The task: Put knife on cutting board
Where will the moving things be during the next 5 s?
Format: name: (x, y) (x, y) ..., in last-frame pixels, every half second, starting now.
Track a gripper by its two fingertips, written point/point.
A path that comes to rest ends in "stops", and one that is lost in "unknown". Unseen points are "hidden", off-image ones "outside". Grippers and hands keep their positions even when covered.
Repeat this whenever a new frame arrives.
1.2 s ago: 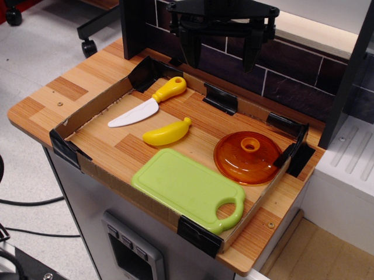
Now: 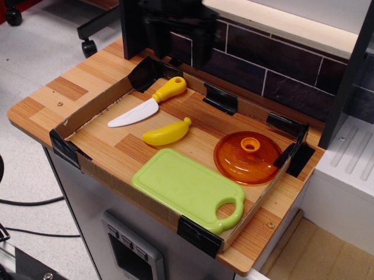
toy knife with yellow handle: (149, 104) (149, 104) (149, 104) (149, 99) (150, 92) (151, 84) (170, 112) (174, 133) (165, 147) (166, 166) (174, 175)
black robot gripper: (164, 57)/(199, 68) (148, 60)/(177, 71) (150, 70)/(176, 81) (154, 72)/(177, 83) (160, 68)/(180, 78) (165, 65)/(182, 74) (193, 93)/(211, 102) (205, 120)/(218, 133) (201, 142)/(206, 158) (202, 162)/(204, 178) (211, 170)/(215, 190)

